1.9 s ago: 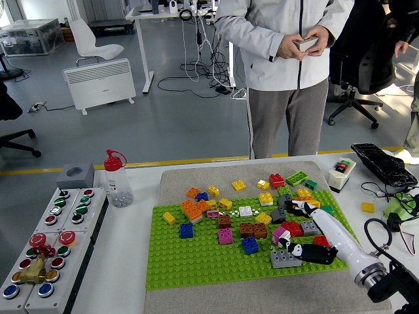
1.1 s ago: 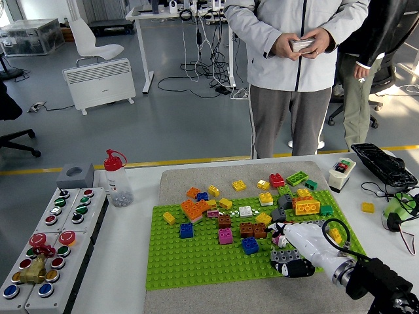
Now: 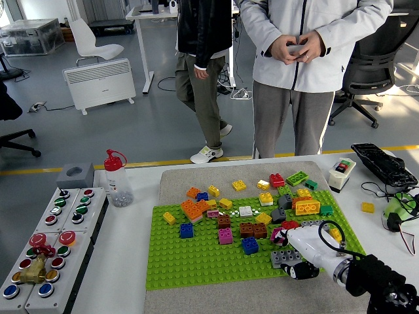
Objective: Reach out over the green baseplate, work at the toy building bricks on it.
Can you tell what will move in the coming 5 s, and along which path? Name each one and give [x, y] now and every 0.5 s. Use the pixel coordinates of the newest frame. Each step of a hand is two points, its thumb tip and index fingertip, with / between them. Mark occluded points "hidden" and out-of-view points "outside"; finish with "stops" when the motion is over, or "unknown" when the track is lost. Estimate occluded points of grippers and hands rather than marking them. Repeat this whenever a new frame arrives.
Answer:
long gray toy brick: [286, 259] [286, 259] [286, 259] [286, 258] [286, 258] [284, 259] [280, 259] [276, 262] [272, 266] stops
white and black robot hand: [282, 266]/[274, 242] [284, 267]/[278, 246] [285, 263]/[280, 244] [286, 264]/[280, 247] [286, 265]/[280, 249] [284, 266]/[278, 250] [280, 266]/[274, 249] [276, 270]/[270, 253] [272, 274]/[266, 257] stops

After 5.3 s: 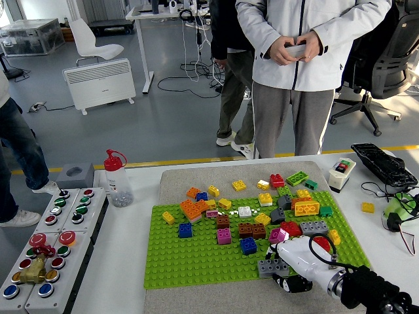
gray push-button box: [295, 52] [295, 52] [296, 52] [296, 52] [296, 52] [303, 51] [315, 50] [322, 49] [327, 49] stops
white and black robot hand: [273, 275]/[267, 258] [276, 275]/[268, 258] [274, 280]/[264, 254] [269, 275]/[260, 246] [261, 269]/[255, 248] [257, 270]/[250, 260] [258, 275]/[251, 268] [258, 278]/[252, 272] [258, 280]/[252, 275] [258, 282]/[252, 277] [258, 276]/[252, 271]
human hand on the left: [294, 44]/[297, 60] [295, 44]/[297, 60] [295, 44]/[297, 60] [295, 44]/[297, 60] [295, 44]/[298, 60] [301, 44]/[305, 60] [311, 43]/[317, 59] [319, 42]/[325, 59] [324, 42]/[330, 59] [326, 43]/[332, 58] [325, 43]/[333, 58]
human hand on the right: [297, 44]/[302, 58] [297, 44]/[303, 58] [297, 44]/[303, 58] [297, 44]/[303, 58] [297, 44]/[303, 58] [304, 43]/[309, 58] [313, 42]/[321, 57] [319, 41]/[328, 56] [323, 41]/[332, 56] [326, 41]/[335, 56] [326, 42]/[335, 56]

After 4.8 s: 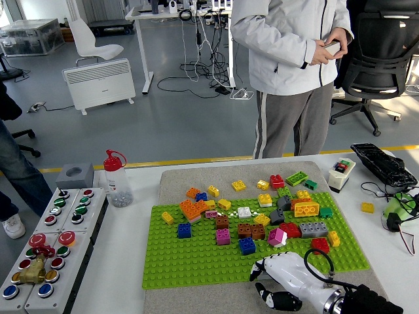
gray push-button box: [331, 48] [330, 48] [329, 47] [331, 46] [333, 45] [335, 44] [323, 50] [313, 52] [315, 45] [315, 39] [314, 41]
white and black robot hand: [257, 285]/[251, 280] [259, 263]/[254, 258] [283, 232]/[276, 221] [309, 241]/[301, 217] [319, 253]/[310, 223] [321, 254]/[315, 228] [320, 254]/[316, 230] [321, 255]/[317, 233] [319, 254]/[316, 235] stops
human hand on the left: [325, 44]/[333, 58] [324, 43]/[333, 57] [325, 42]/[334, 56] [326, 40]/[335, 55] [331, 38]/[339, 53] [333, 38]/[341, 53] [318, 44]/[324, 59] [309, 46]/[314, 61] [310, 37]/[314, 55] [311, 32]/[313, 51] [312, 32]/[311, 52]
human hand on the right: [326, 43]/[336, 56] [325, 42]/[335, 56] [325, 41]/[335, 55] [326, 39]/[336, 53] [330, 37]/[340, 51] [332, 37]/[341, 51] [320, 43]/[328, 58] [312, 44]/[319, 60] [316, 36]/[318, 54] [316, 30]/[315, 47] [314, 32]/[313, 48]

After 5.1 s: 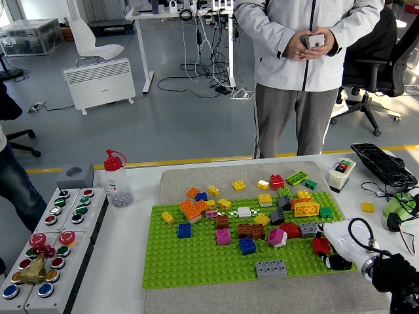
square red toy brick: [321, 246] [313, 242] [291, 242] [276, 252] [270, 259] [265, 261] [265, 262] stops
gray push-button box: [314, 41] [313, 47] [312, 47] [313, 48] [312, 48] [312, 48] [313, 49] [312, 49] [310, 49] [306, 48] [302, 48]
white and black robot hand: [320, 253]/[318, 237] [313, 250]/[310, 233] [290, 251]/[287, 232] [278, 260]/[272, 243] [272, 268]/[266, 251] [266, 270]/[260, 253] [266, 271]/[260, 254] stops
human hand on the left: [312, 33]/[310, 52] [311, 40]/[307, 58] [310, 40]/[307, 58] [311, 40]/[307, 60] [312, 41]/[307, 60] [310, 41]/[306, 60] [311, 40]/[307, 60] [310, 41]/[307, 60] [308, 41]/[305, 60] [304, 41]/[302, 60] [300, 41]/[298, 60]
human hand on the right: [314, 33]/[313, 49] [315, 39]/[312, 54] [314, 39]/[312, 53] [313, 41]/[312, 55] [314, 41]/[312, 54] [314, 41]/[312, 54] [313, 41]/[312, 55] [312, 42]/[311, 54] [310, 41]/[307, 52] [307, 40]/[304, 53] [304, 40]/[299, 53]

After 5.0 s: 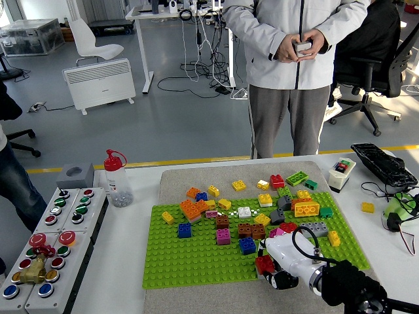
gray push-button box: [302, 48] [291, 39] [283, 41] [291, 67] [305, 118] [314, 147] [320, 156] stops
white and black switch box: [341, 175] [341, 175] [341, 175] [341, 175] [341, 175] [332, 147] [315, 100] [260, 63] [233, 47] [203, 44] [184, 44]
white and black robot hand: [264, 273]/[260, 256] [266, 272]/[261, 255] [266, 272]/[262, 255] [264, 272]/[262, 255] [264, 272]/[260, 252] [264, 270]/[258, 247] [264, 266]/[257, 240] [260, 247]/[256, 218] [257, 252]/[250, 235] [254, 267]/[246, 259] [256, 273]/[249, 267]
human hand on the left: [300, 41]/[298, 60] [285, 35]/[288, 52] [278, 35]/[283, 52] [289, 56]/[288, 78] [307, 105]/[299, 129] [307, 120]/[302, 142] [294, 100]/[299, 123] [260, 55]/[251, 71] [236, 37]/[228, 51] [205, 36]/[200, 47] [185, 35]/[180, 47]
human hand on the right: [304, 40]/[299, 53] [292, 30]/[291, 43] [283, 32]/[285, 50] [288, 59]/[293, 78] [315, 124]/[334, 144] [326, 133]/[341, 153] [318, 90]/[313, 110] [264, 54]/[251, 67] [235, 39]/[225, 49] [205, 37]/[198, 47] [184, 37]/[179, 48]

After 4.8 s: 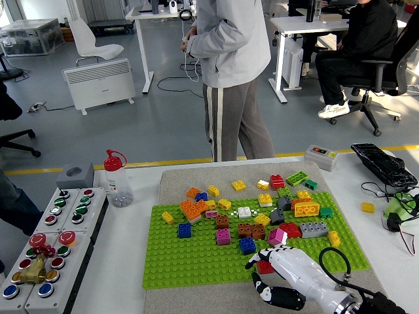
white and black switch box: [187, 44] [180, 44] [179, 39] [189, 30] [204, 20] [208, 14] [205, 9] hidden hidden hidden hidden
white and black robot hand: [254, 274]/[246, 268] [258, 272]/[252, 267] [260, 271]/[255, 266] [260, 271]/[255, 267] [259, 272]/[254, 268] [258, 274]/[253, 270] [257, 274]/[253, 270] [258, 258]/[253, 254] [292, 237]/[286, 223] [321, 238]/[316, 215] [330, 245]/[325, 219]
human hand on the left: [190, 34]/[184, 44] [180, 35]/[175, 50] [178, 32]/[176, 46] [188, 24]/[192, 37] [203, 15]/[210, 29] [206, 10]/[214, 22] [207, 7]/[212, 17] [198, 9]/[203, 21] [192, 10]/[198, 22] [189, 13]/[196, 24] [188, 15]/[197, 27]
human hand on the right: [187, 37]/[182, 48] [181, 36]/[175, 47] [180, 31]/[175, 42] [190, 22]/[190, 32] [203, 13]/[207, 23] [204, 9]/[210, 18] [202, 4]/[208, 11] outside outside outside outside

